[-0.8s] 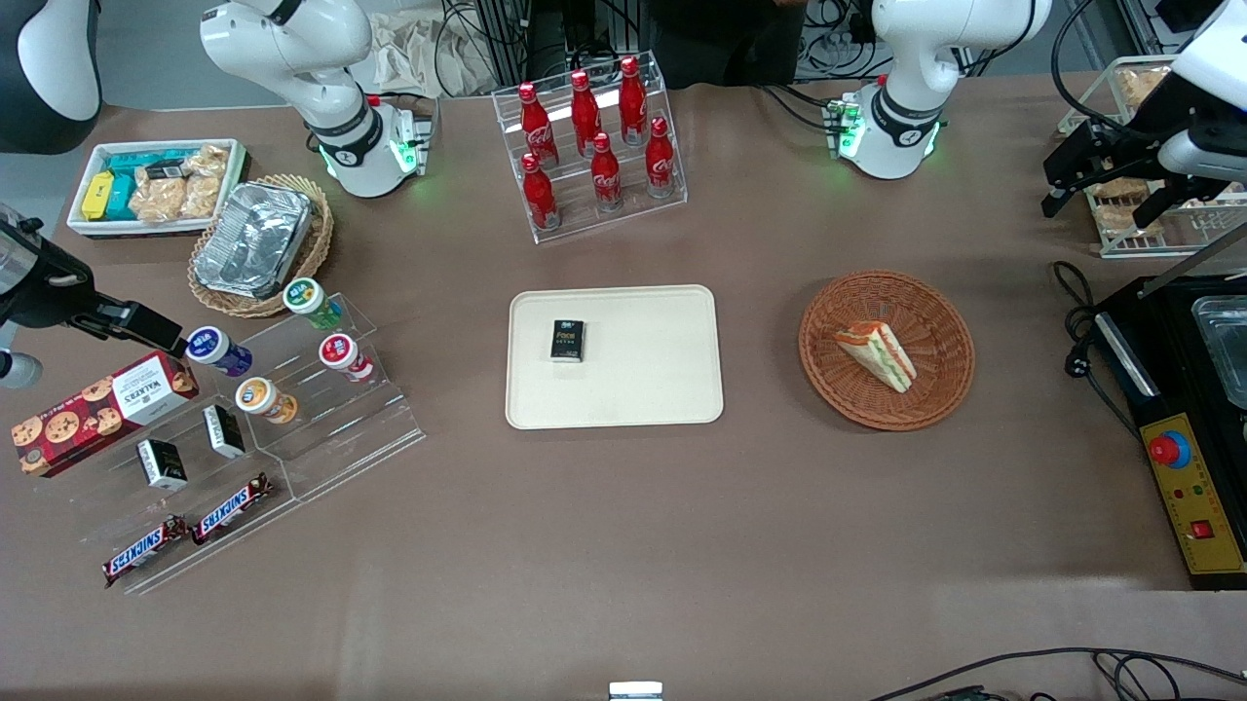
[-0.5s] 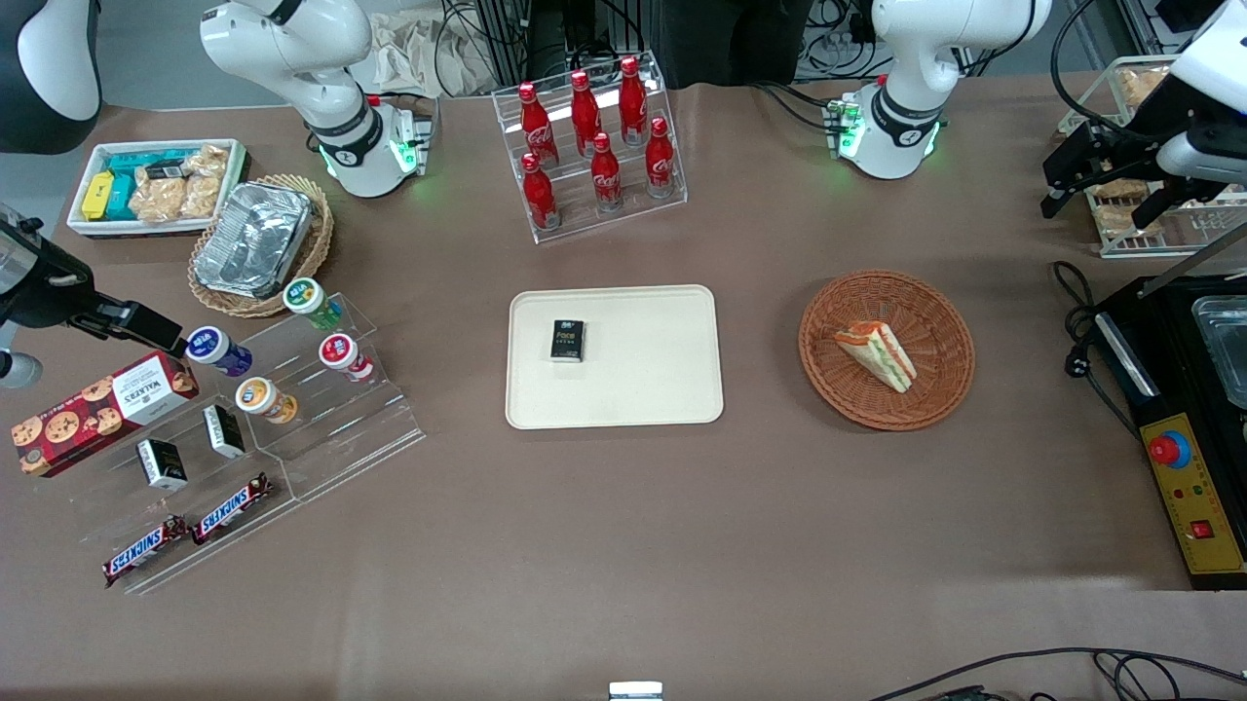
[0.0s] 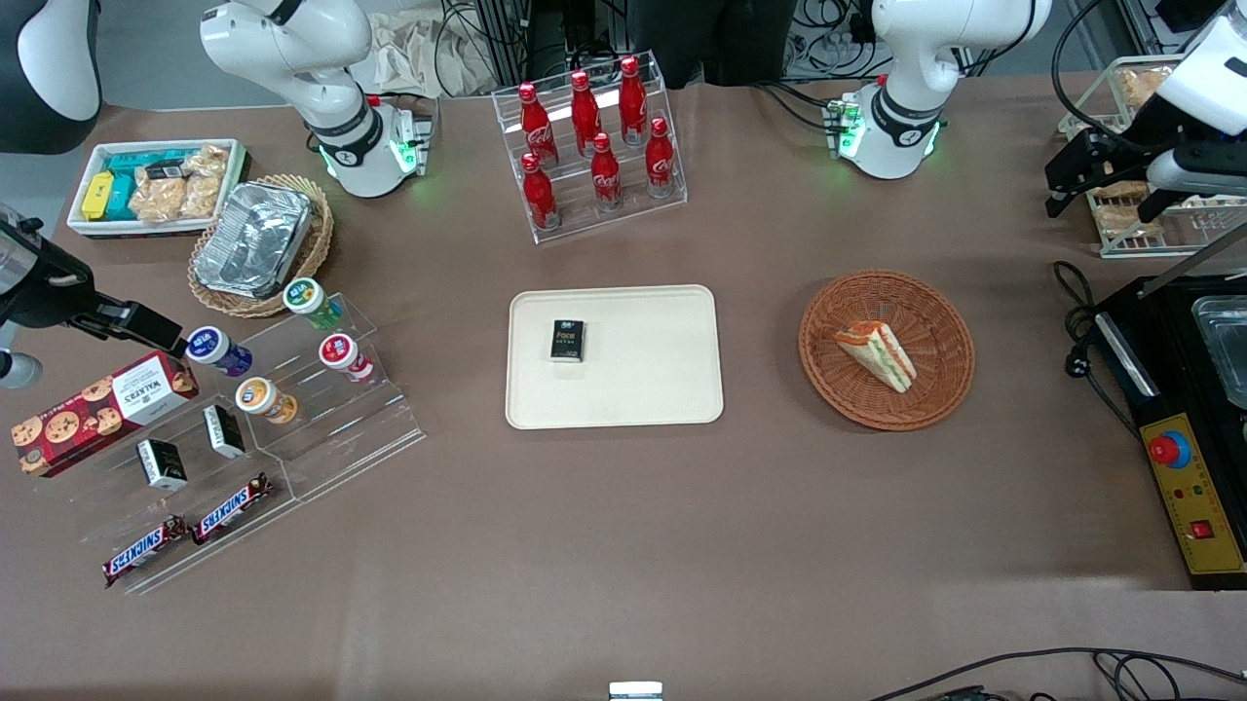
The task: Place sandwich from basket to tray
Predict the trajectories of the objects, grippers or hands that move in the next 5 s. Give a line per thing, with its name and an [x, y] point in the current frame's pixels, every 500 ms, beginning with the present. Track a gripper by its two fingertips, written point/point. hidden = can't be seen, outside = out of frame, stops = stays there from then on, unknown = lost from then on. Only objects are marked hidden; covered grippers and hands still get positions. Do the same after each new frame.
gripper: [1049, 211]/[1132, 218] [1020, 219]/[1093, 207] [970, 244]/[1024, 209] [940, 273]/[983, 229] [921, 308]/[954, 264] [905, 334]/[936, 289] [874, 350]/[908, 310] [862, 357]/[898, 321] [859, 353]/[895, 318] [857, 360]/[887, 331] [865, 357]/[878, 344]

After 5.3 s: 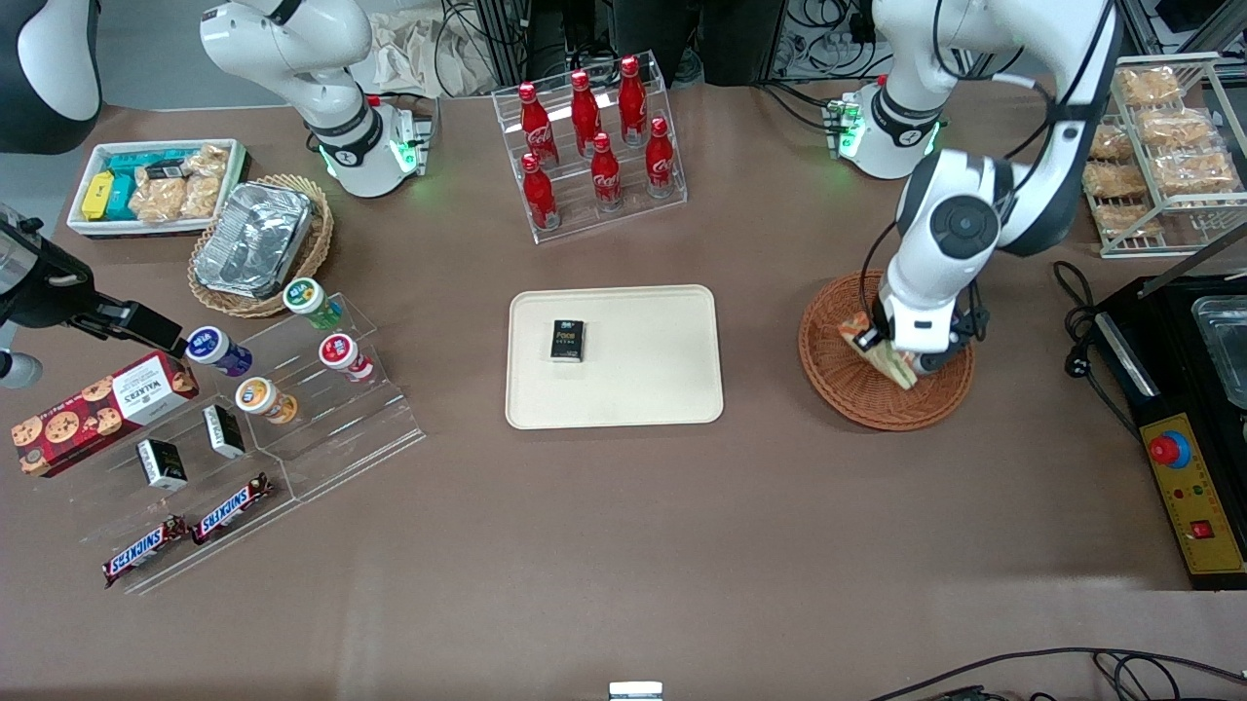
wrapped triangular sandwich: [881, 350] [855, 321] [784, 315] [713, 330] [684, 350] [689, 358] stops
gripper: [872, 345]/[881, 337] [855, 301]/[866, 295] [766, 284]/[778, 282] [701, 303]/[712, 304] [672, 323]/[683, 325] [688, 337]/[700, 339] [673, 335]/[717, 341] [672, 348]/[731, 348] [772, 333]/[843, 328] [907, 269]/[990, 268] [942, 245]/[1030, 245]

